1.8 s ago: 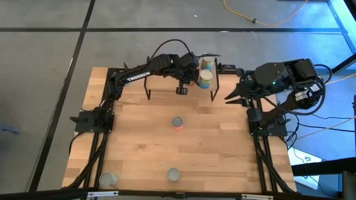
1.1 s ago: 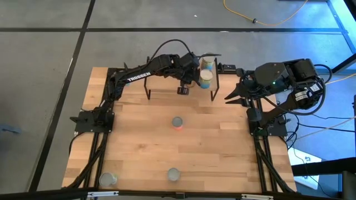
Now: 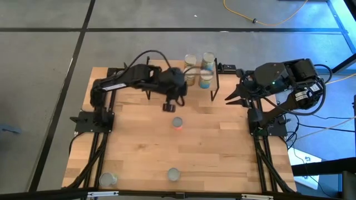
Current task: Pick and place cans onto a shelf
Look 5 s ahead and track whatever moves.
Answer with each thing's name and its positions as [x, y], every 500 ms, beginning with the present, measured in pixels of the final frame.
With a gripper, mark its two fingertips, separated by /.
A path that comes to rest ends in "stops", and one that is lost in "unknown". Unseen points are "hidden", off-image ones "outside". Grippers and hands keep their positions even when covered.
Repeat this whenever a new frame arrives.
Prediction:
robot's left gripper: [182, 93]/[182, 95] [165, 110]/[165, 111] [135, 136]/[136, 138] [115, 152]/[114, 154] [114, 160]/[114, 162] [108, 174]/[108, 175] [106, 175]/[106, 175] [107, 171]/[107, 174] stops
robot's right gripper: [226, 104]/[225, 100] [228, 106]/[227, 103] [229, 106]/[228, 103] [229, 108]/[228, 104] [230, 113]/[228, 110] stops

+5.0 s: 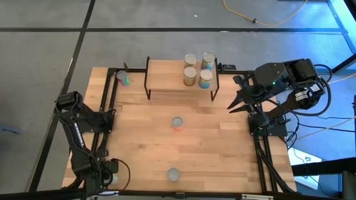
white and green can: [109, 179] [115, 176] [134, 155] [151, 109] [154, 95] [157, 80] [158, 72] stops
robot's left gripper: [109, 171]/[109, 173] [113, 170]/[113, 171] [129, 149]/[129, 149] [143, 104]/[143, 104] [154, 70]/[154, 70] [158, 61]/[158, 61] [156, 66]/[156, 66] [155, 64]/[156, 65] [156, 62]/[156, 62] [154, 75]/[154, 75] [152, 71]/[152, 71]

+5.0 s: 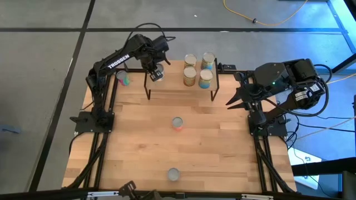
white and green can: [159, 72] [162, 71] [165, 69] [166, 69] [166, 69] [171, 67] stops
robot's left gripper: [152, 71]/[152, 71] [154, 72]/[154, 72] [159, 68]/[159, 68] [155, 71]/[155, 71] [160, 71]/[160, 71] [167, 69]/[167, 69] [159, 70]/[159, 70] [146, 63]/[146, 63] [128, 67]/[129, 67] [126, 74]/[128, 75] [124, 72]/[125, 72]

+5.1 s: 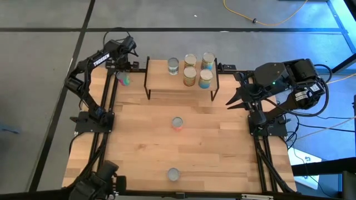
pink and green can: [123, 78] [123, 78] [123, 78] [123, 79] [122, 72] hidden [152, 69] [164, 84] [173, 82] [174, 80] [174, 79]
robot's left gripper: [124, 72]/[126, 72] [126, 73]/[128, 73] [126, 75]/[127, 75] [127, 76]/[127, 76] [126, 70]/[126, 70] [132, 57]/[132, 57] [151, 73]/[151, 73] [162, 86]/[162, 86] [171, 84]/[171, 84] [172, 82]/[172, 82] [172, 81]/[172, 82]

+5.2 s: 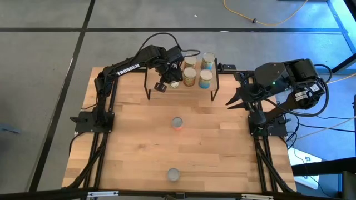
robot's left gripper: [173, 80]/[172, 82] [172, 79]/[172, 80] [175, 79]/[175, 80] [173, 92]/[172, 93] [175, 89]/[175, 89] [174, 87]/[174, 87] [165, 106]/[165, 106] [149, 113]/[149, 113] [137, 122]/[137, 122] [131, 126]/[131, 126] [129, 125]/[129, 125]
robot's right gripper: [228, 109]/[226, 105] [228, 109]/[226, 105] [228, 109]/[226, 106] [228, 109]/[226, 106] [228, 109]/[226, 106] [228, 109]/[227, 106] [226, 111]/[224, 108] [209, 119]/[207, 116] [189, 126]/[188, 123] [180, 133]/[179, 131] [176, 130]/[175, 127]

